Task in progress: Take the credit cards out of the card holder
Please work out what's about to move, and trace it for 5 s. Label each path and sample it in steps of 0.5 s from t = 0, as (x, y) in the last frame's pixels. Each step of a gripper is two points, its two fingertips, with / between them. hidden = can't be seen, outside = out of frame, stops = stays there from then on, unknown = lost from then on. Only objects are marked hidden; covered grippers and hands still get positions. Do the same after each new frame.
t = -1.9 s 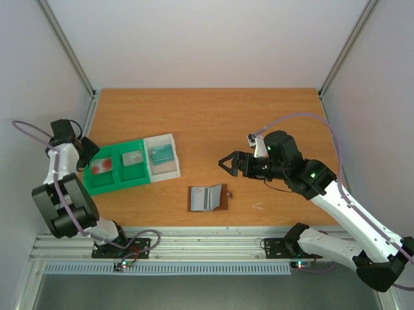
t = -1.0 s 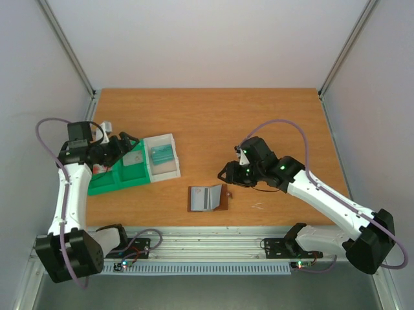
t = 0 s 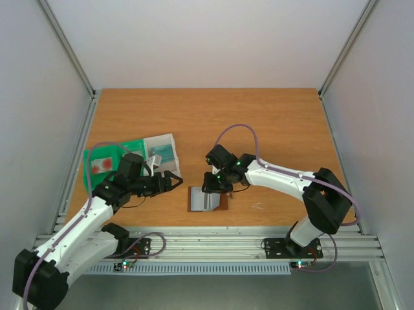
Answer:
white patterned credit card: (200, 198) (201, 198) (200, 199) (199, 199) (199, 200) (199, 200) (199, 199) (200, 198) (205, 197) (214, 198) (220, 197)
robot's left gripper: (170, 185)/(183, 181) (176, 187)/(188, 184) (177, 188)/(187, 184) (184, 191)/(192, 188) (190, 189)/(197, 186) (192, 191)/(198, 188) (195, 190)/(200, 188) (202, 189)/(206, 187) (207, 191)/(213, 189) (216, 192)/(222, 190) (217, 189)/(224, 187)
robot's right gripper: (202, 190)/(207, 188) (209, 199)/(212, 198) (206, 193)/(208, 192) (207, 193)/(207, 193) (207, 193)/(207, 193) (207, 193)/(207, 193) (208, 192)/(208, 192) (208, 191)/(209, 191) (213, 190)/(215, 190) (222, 184)/(225, 183) (226, 181)/(229, 181)

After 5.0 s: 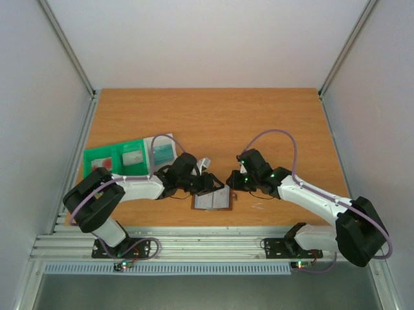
white patterned credit card: (221, 197) (221, 197) (221, 198) (221, 198) (221, 198) (220, 198) (217, 197) (211, 196) (207, 196) (208, 198) (211, 202)
robot's left gripper: (218, 189)/(224, 187) (212, 192)/(218, 190) (210, 194)/(216, 192) (214, 195)/(219, 193) (213, 194)/(218, 193) (213, 194)/(218, 192) (214, 192)/(214, 192) (209, 194)/(209, 194) (206, 195)/(206, 195) (207, 194)/(207, 194) (210, 200)/(210, 200)
robot's right gripper: (226, 181)/(229, 180) (220, 184)/(222, 183) (223, 192)/(224, 192) (222, 192)/(224, 192) (224, 194)/(225, 194) (222, 193)/(223, 193) (220, 192)/(221, 192) (220, 192)/(221, 192) (220, 192)/(222, 191) (218, 188)/(220, 186) (214, 189)/(216, 184)

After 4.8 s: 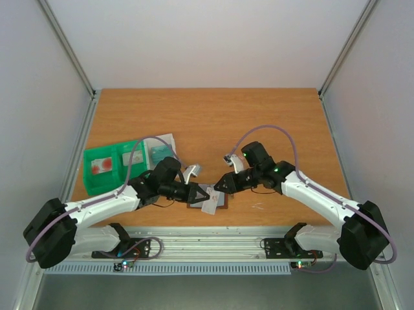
white patterned credit card: (211, 201) (212, 204) (213, 208) (212, 208) (210, 195) (206, 170) (201, 157) (196, 148) (186, 146) (157, 147) (136, 157)
robot's left gripper: (209, 198)/(209, 198) (211, 203)/(211, 203) (212, 204)/(212, 204) (211, 203)/(211, 203) (204, 190)/(210, 194) (179, 171)/(190, 169) (185, 165)/(191, 160) (189, 159)/(189, 159) (180, 154)/(180, 154) (152, 154)/(152, 154) (132, 161)/(132, 161)
robot's right gripper: (215, 188)/(218, 184) (215, 193)/(217, 189) (216, 193)/(216, 193) (213, 195)/(213, 193) (210, 189)/(210, 189) (213, 155)/(213, 155) (210, 141)/(210, 141) (207, 141)/(207, 141) (203, 147)/(207, 148) (200, 151)/(209, 152) (203, 154)/(212, 155)

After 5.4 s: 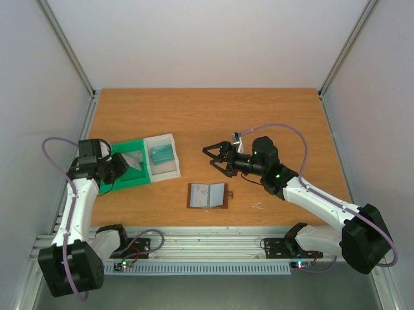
robot's left gripper: (128, 165)/(128, 165) (128, 158)/(128, 158) (131, 156)/(131, 156) (127, 158)/(131, 155) (122, 158)/(132, 149) (127, 163)/(142, 150) (143, 169)/(159, 160) (162, 182)/(172, 177) (176, 187)/(181, 185) (190, 193)/(190, 193) (190, 195)/(190, 195)
robot's right gripper: (202, 155)/(211, 156) (202, 156)/(211, 157) (202, 157)/(211, 158) (201, 161)/(211, 162) (204, 167)/(217, 167) (205, 180)/(211, 179) (207, 185)/(211, 185) (206, 191)/(208, 190) (202, 189)/(204, 189) (203, 192)/(205, 191) (204, 194)/(206, 193)

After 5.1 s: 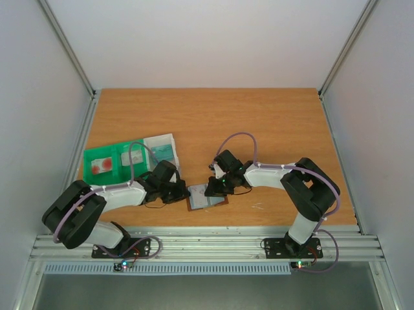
white patterned credit card: (199, 196) (201, 196) (203, 196) (204, 195) (205, 195) (206, 195) (206, 195) (209, 194) (215, 192) (215, 187) (210, 180)
robot's left gripper: (190, 195)/(190, 195) (192, 194)/(192, 194) (192, 193)/(192, 193) (193, 193)/(193, 193) (194, 192)/(194, 192) (194, 192)/(194, 192) (194, 192)/(194, 192) (194, 192)/(194, 192) (192, 192)/(195, 192) (188, 186)/(200, 183) (191, 179)/(200, 175)
robot's right gripper: (205, 194)/(206, 193) (209, 192)/(210, 192) (207, 193)/(209, 192) (208, 193)/(210, 193) (211, 192)/(211, 192) (212, 191)/(214, 191) (209, 191)/(210, 191) (214, 190)/(214, 190) (219, 187)/(219, 187) (220, 180)/(220, 180) (216, 172)/(216, 172)

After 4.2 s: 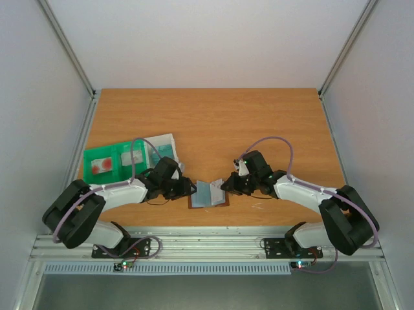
white patterned credit card: (217, 191) (213, 184) (208, 177) (204, 172) (204, 176) (204, 188) (204, 198) (203, 200) (200, 194) (194, 173) (189, 152)
robot's left gripper: (189, 192)/(198, 190) (188, 183)/(200, 179) (195, 176)/(202, 172) (199, 172)/(200, 172) (199, 171)/(199, 171) (199, 186)/(199, 186) (200, 193)/(200, 193) (199, 197)/(199, 197) (185, 181)/(194, 187) (171, 172)/(183, 175) (176, 166)/(181, 165)
robot's right gripper: (221, 186)/(221, 186) (219, 178)/(219, 178) (214, 169)/(214, 169) (211, 170)/(211, 170) (209, 167)/(211, 165) (212, 164)/(215, 159) (202, 183)/(203, 178) (201, 185)/(201, 185) (200, 181)/(200, 181) (198, 158)/(198, 158) (197, 141)/(197, 141)

